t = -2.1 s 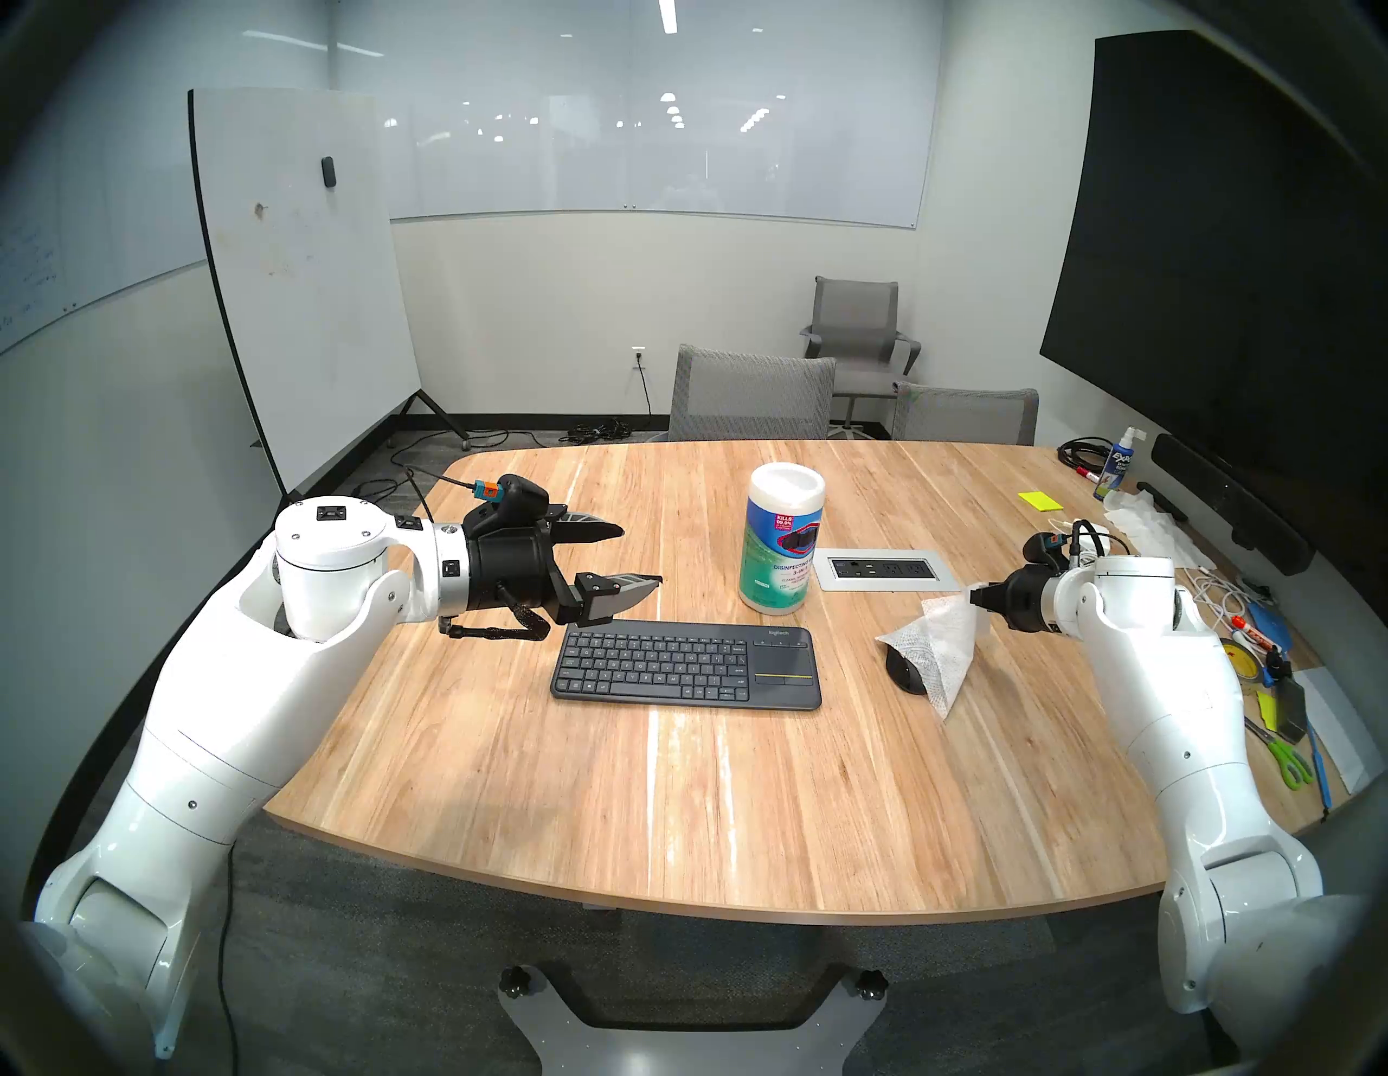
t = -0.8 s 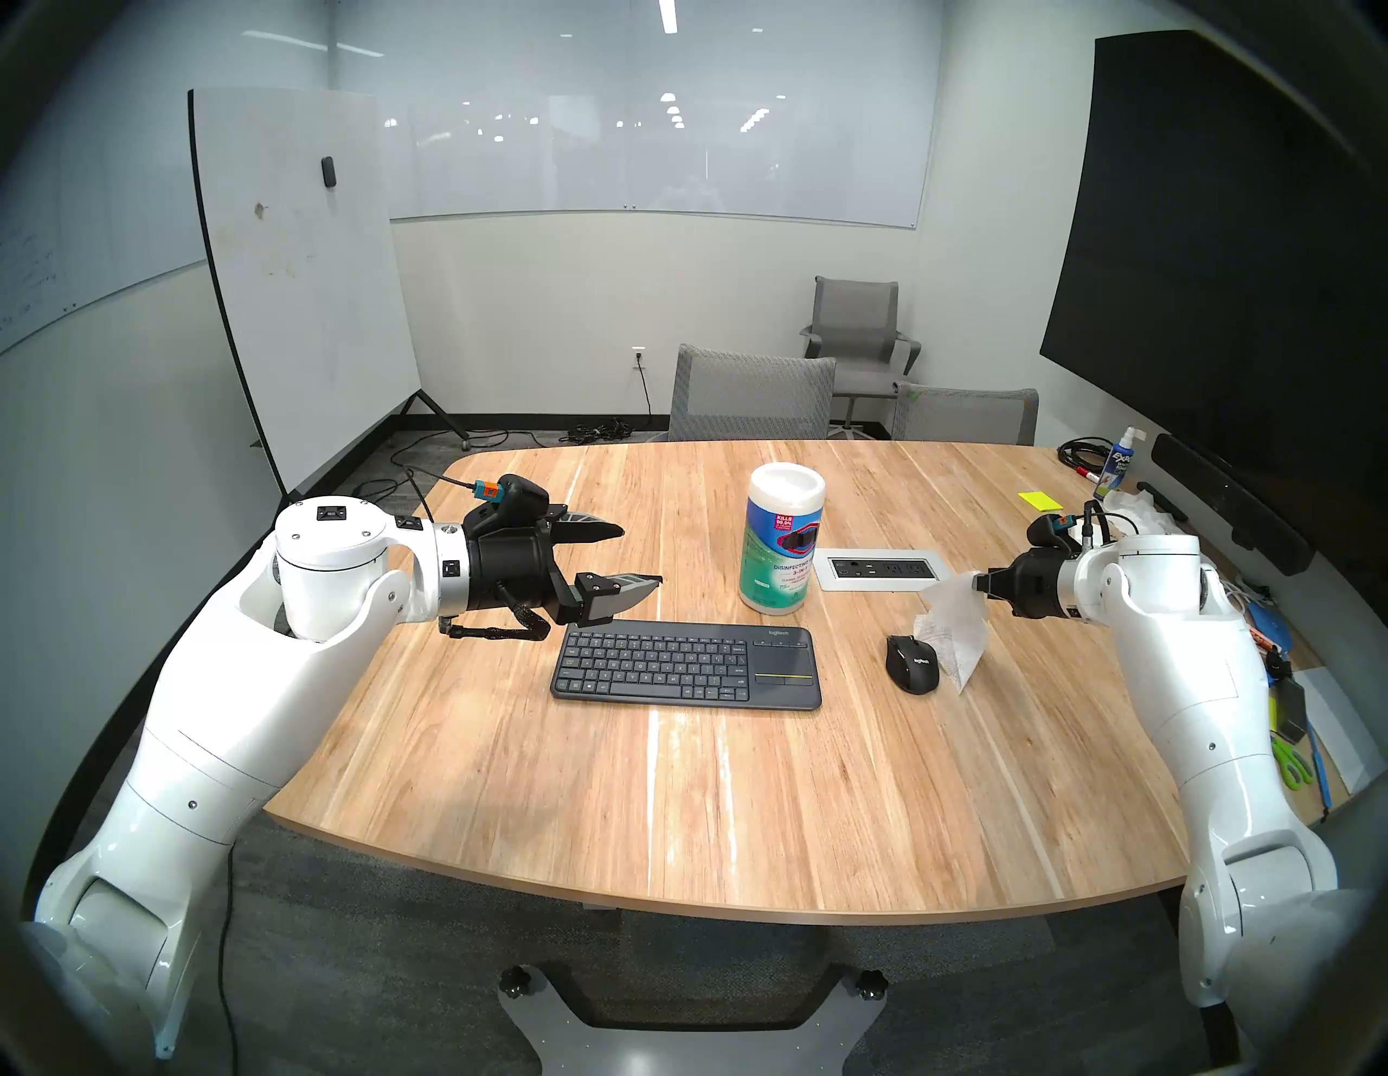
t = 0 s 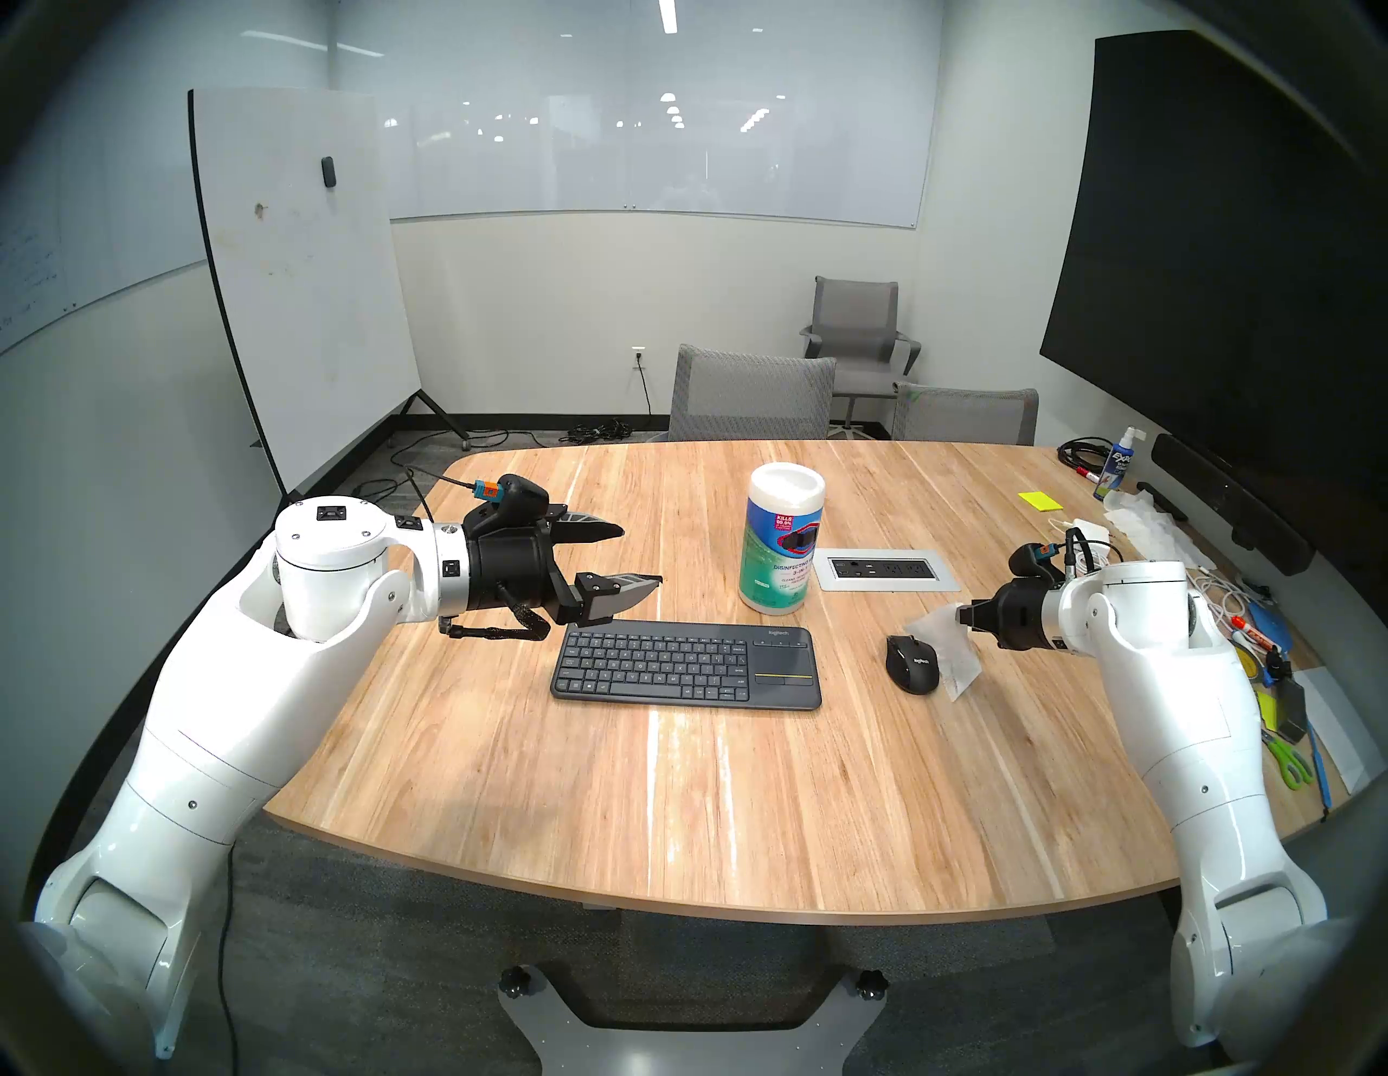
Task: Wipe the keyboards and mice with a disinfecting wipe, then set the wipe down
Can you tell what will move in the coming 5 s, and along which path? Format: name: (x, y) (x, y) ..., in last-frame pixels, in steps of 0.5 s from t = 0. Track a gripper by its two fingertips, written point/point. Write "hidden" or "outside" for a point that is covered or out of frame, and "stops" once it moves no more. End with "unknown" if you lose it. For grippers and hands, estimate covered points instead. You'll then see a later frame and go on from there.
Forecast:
robot's right gripper: (951, 615)/(950, 615) (937, 622)/(935, 622) (936, 629)/(934, 629) (923, 643)/(922, 643) (905, 653)/(903, 653) (903, 650)/(901, 650) (910, 612)/(909, 612) (925, 617)/(923, 616) (946, 628)/(945, 628) (956, 646)/(954, 646) (962, 646)/(960, 646)

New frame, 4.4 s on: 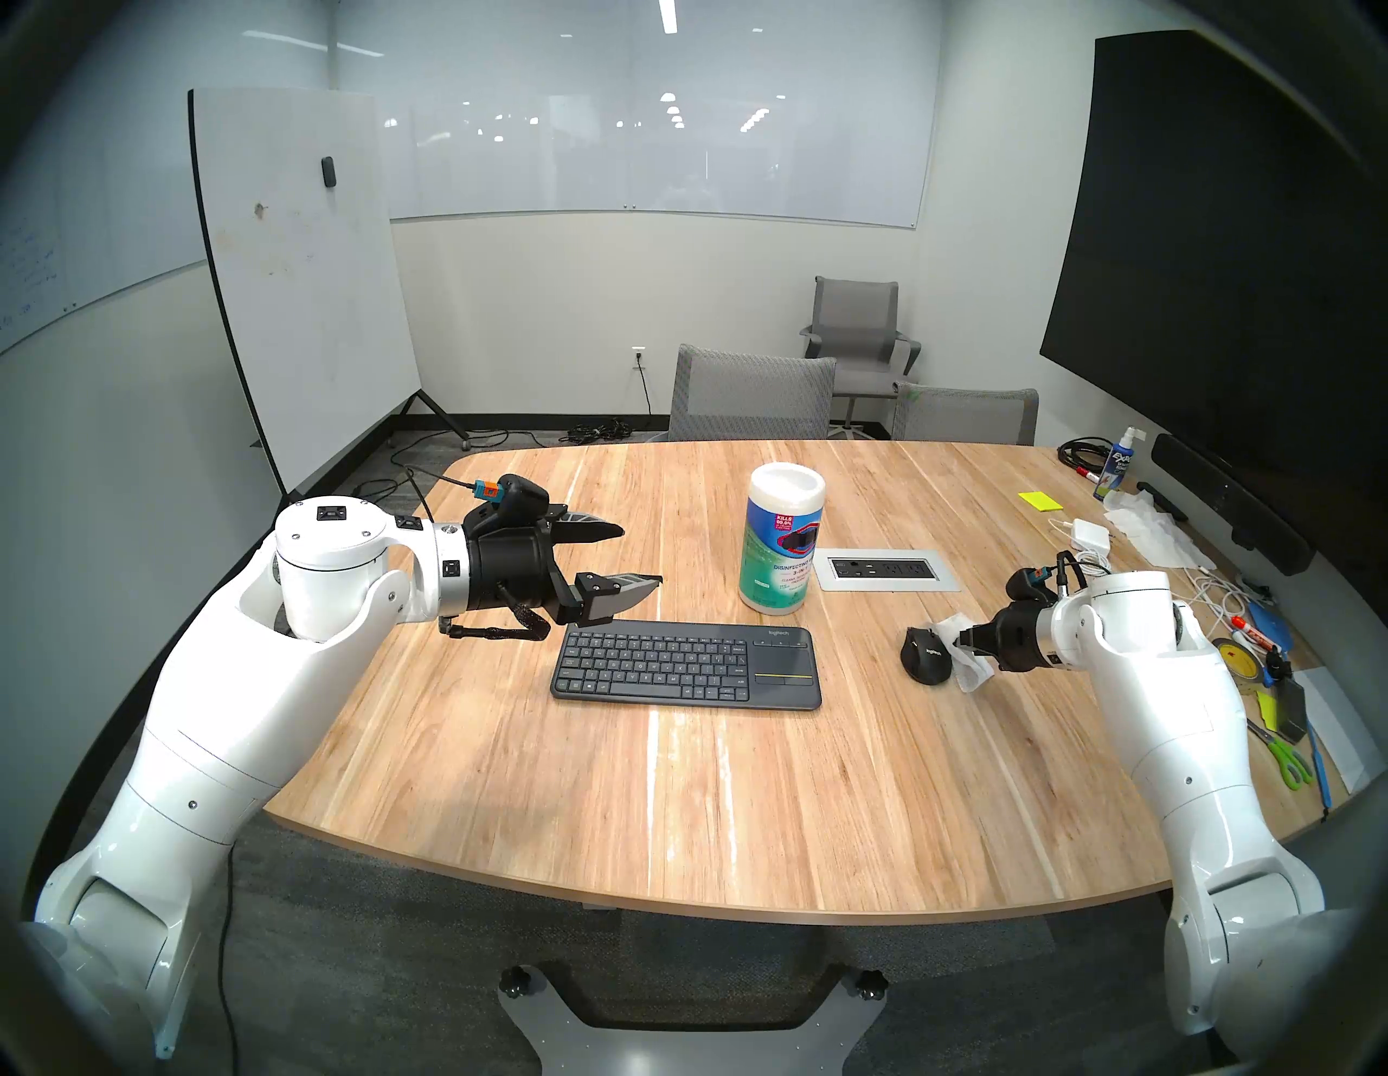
white disinfecting wipe: (965, 653) (961, 654) (956, 655) (956, 681) (959, 705) (949, 704) (935, 688) (935, 680) (931, 672) (920, 660) (915, 649)
robot's right gripper: (957, 644)/(955, 644) (963, 645)/(961, 645) (950, 661)/(949, 662) (955, 689)/(954, 690) (963, 716)/(962, 716) (961, 701)/(960, 702) (934, 669)/(932, 669) (918, 652)/(916, 652) (916, 626)/(914, 626) (931, 616)/(929, 616) (931, 610)/(929, 610)

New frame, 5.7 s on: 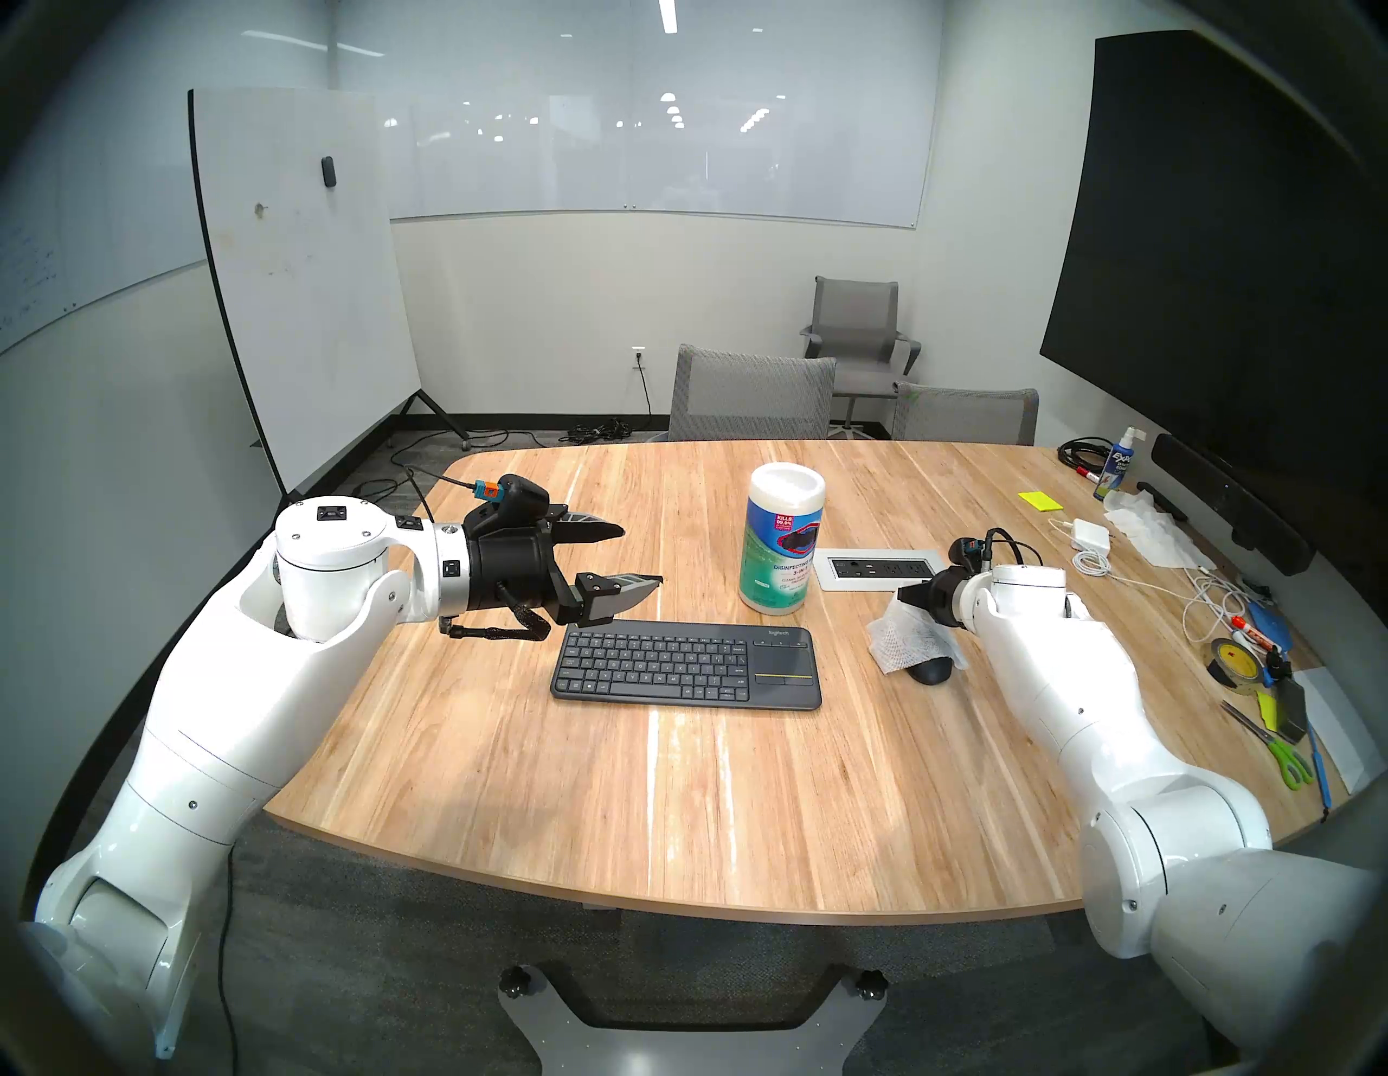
white disinfecting wipe: (911, 636) (896, 612) (881, 589) (878, 569) (922, 562) (965, 555) (1013, 573) (1038, 594) (1024, 608) (1011, 623) (1016, 622)
robot's right gripper: (918, 591)/(916, 591) (879, 577)/(878, 577) (857, 545)/(855, 545) (891, 516)/(889, 515) (943, 497)/(941, 496) (991, 505)/(990, 504) (1071, 517)/(1070, 517) (1069, 562)/(1067, 562) (1069, 586)/(1034, 582) (1092, 584)/(1039, 577) (1092, 579)/(1039, 571)

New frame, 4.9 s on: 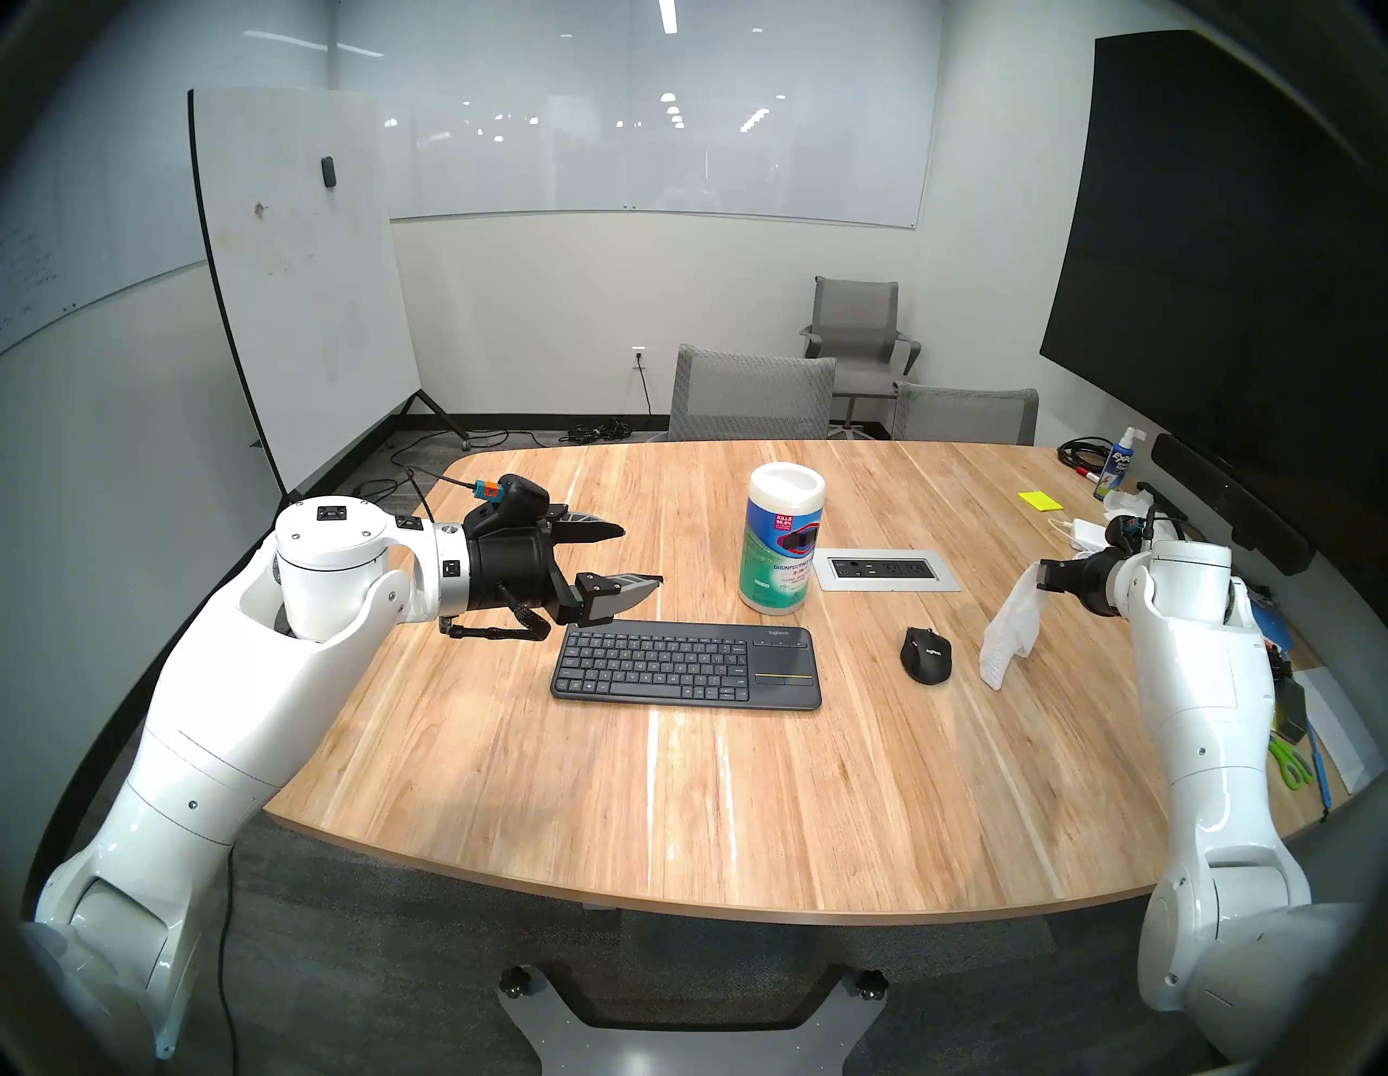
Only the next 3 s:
white disinfecting wipe: (1013, 623) (1031, 621) (1022, 598) (1021, 559) (1020, 563) (1018, 579) (1017, 588)
robot's right gripper: (1093, 582)/(1040, 574) (1067, 575)/(1057, 574) (1093, 569)/(1040, 559) (1094, 525)/(1043, 509) (1090, 519)/(1045, 500) (1081, 550)/(1042, 530) (1073, 568)/(1037, 546)

